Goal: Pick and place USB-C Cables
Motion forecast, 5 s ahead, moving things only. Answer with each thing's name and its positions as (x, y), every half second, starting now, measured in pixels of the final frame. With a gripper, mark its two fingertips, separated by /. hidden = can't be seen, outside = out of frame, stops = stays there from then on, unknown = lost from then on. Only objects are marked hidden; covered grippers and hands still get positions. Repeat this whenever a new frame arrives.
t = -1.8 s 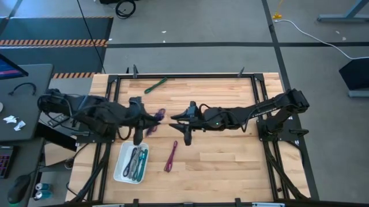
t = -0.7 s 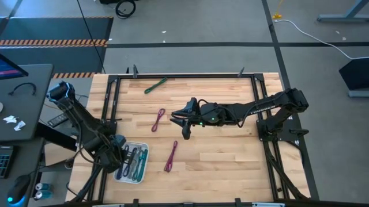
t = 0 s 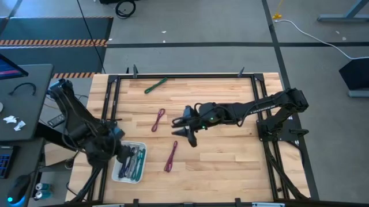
maroon coiled cable: (171, 157) (171, 157) (171, 157) (171, 157) (171, 157) (168, 150) (151, 152) (125, 161) (119, 174) (122, 164) (122, 162)
robot's left gripper: (131, 152)/(135, 154) (139, 131)/(141, 134) (142, 134)/(144, 138) (157, 133)/(161, 136) (167, 148)/(174, 151) (175, 141)/(178, 143) (177, 123)/(178, 124) (134, 141)/(135, 142) (126, 160)/(127, 160) (126, 148)/(128, 148) (124, 143)/(127, 143)
robot's right gripper: (171, 132)/(172, 127) (176, 144)/(174, 138) (171, 154)/(168, 147) (193, 132)/(194, 126) (214, 127)/(216, 123) (216, 127)/(218, 122) (220, 120)/(223, 116) (218, 113)/(221, 109) (216, 114)/(219, 110) stops

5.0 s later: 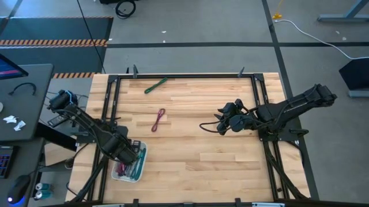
green coiled cable: (156, 86) (156, 86) (156, 86) (156, 86) (156, 86) (155, 86) (153, 95) (145, 130) (132, 153) (129, 159) (129, 161)
robot's left gripper: (124, 143)/(127, 143) (118, 146)/(126, 147) (145, 103)/(150, 105) (143, 87)/(150, 92) (148, 85)/(154, 89) (150, 90)/(153, 93) (151, 96)/(152, 97) (145, 136)/(146, 136) (126, 170)/(127, 170) (125, 168)/(126, 168) (127, 170)/(128, 170)
robot's right gripper: (214, 115)/(218, 111) (214, 117)/(217, 112) (214, 117)/(217, 113) (213, 133)/(215, 129) (215, 136)/(217, 133) (211, 128)/(213, 126) (209, 120)/(212, 117) (208, 120)/(210, 115) (206, 114)/(207, 109) (203, 106)/(205, 102) (203, 109)/(205, 104)

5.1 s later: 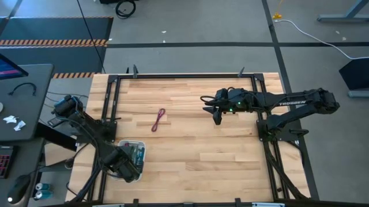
maroon coiled cable: (158, 120) (158, 120) (158, 120) (158, 120) (156, 123) (147, 136) (139, 149) (138, 155) (137, 161) stops
robot's left gripper: (126, 170)/(128, 171) (119, 170)/(129, 170) (145, 112)/(151, 112) (154, 117)/(161, 118) (156, 120)/(159, 121) (166, 121)/(166, 121) (135, 153)/(135, 153) (135, 165)/(136, 165) (137, 162)/(138, 162) (131, 165)/(139, 165) (152, 125)/(157, 128)
robot's right gripper: (203, 109)/(205, 104) (203, 109)/(205, 105) (202, 104)/(203, 101) (213, 97)/(214, 93) (211, 100)/(212, 97) (211, 100)/(212, 97) (213, 88)/(215, 85) (213, 84)/(216, 81) (212, 87)/(215, 84) (213, 88)/(215, 85) (240, 104)/(241, 101)

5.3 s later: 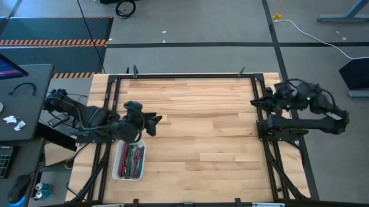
robot's left gripper: (157, 114)/(161, 117) (160, 111)/(164, 112) (161, 110)/(164, 111) (160, 110)/(164, 112) (146, 106)/(150, 109) (148, 112)/(148, 116) (147, 118)/(145, 123) (149, 122)/(147, 127) (145, 121)/(144, 126) (144, 124)/(143, 129) (143, 123)/(142, 128)
robot's right gripper: (250, 105)/(249, 104) (243, 107)/(243, 106) (235, 111)/(235, 111) (229, 115)/(229, 115) stops

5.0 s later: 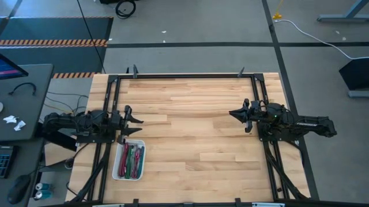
robot's right gripper: (229, 113)/(229, 112) (229, 113)/(229, 112) (229, 113)/(229, 112) (229, 113)/(229, 112) (229, 114)/(229, 113) (230, 127)/(230, 127) (230, 130)/(230, 130) (230, 122)/(230, 122) stops

